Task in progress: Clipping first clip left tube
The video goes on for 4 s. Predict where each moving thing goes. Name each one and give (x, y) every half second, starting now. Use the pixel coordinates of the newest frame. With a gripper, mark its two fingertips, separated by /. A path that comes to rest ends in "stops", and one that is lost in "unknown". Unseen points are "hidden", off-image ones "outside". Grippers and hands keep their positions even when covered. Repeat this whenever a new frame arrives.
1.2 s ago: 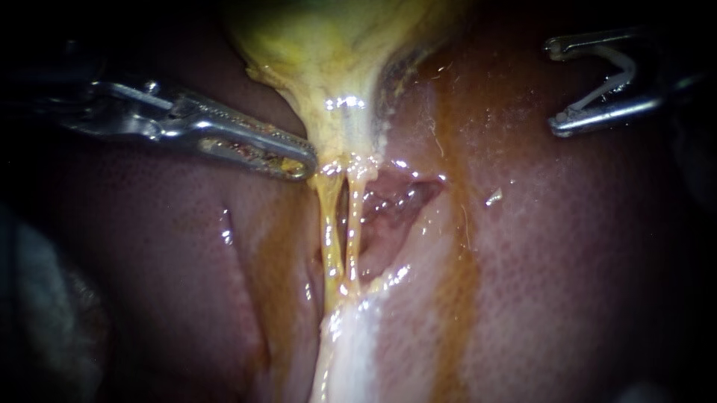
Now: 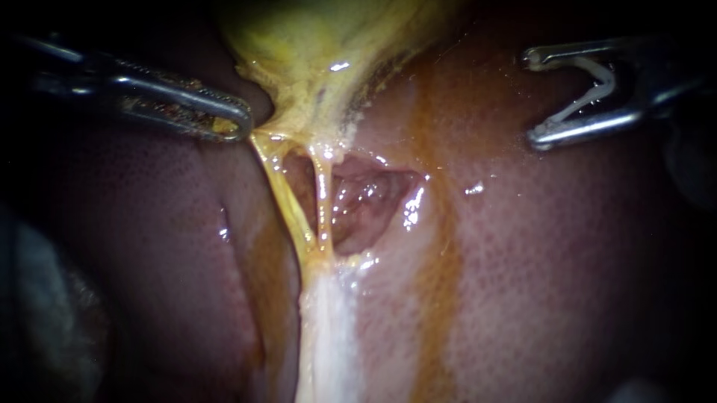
white surgical clip: (572, 95) (471, 181) (382, 236) (350, 242) (336, 253) (309, 263) (289, 285) (283, 297) (285, 285)
yellow duct tube: (288, 199) (288, 199) (288, 201) (290, 202) (293, 203) (291, 205) (282, 212) stops
left gripper: (253, 118)/(248, 131) (255, 118)/(249, 131) (257, 118)/(251, 131) (259, 121)/(254, 133) (261, 123)/(256, 135) stops
right gripper: (523, 58)/(530, 141) (417, 145)/(422, 230) (333, 204)/(332, 283) (313, 214)/(306, 285) (300, 224)/(295, 293) (269, 235)/(268, 303) (245, 258)/(244, 330) (236, 273)/(236, 343) (236, 276)/(236, 311)

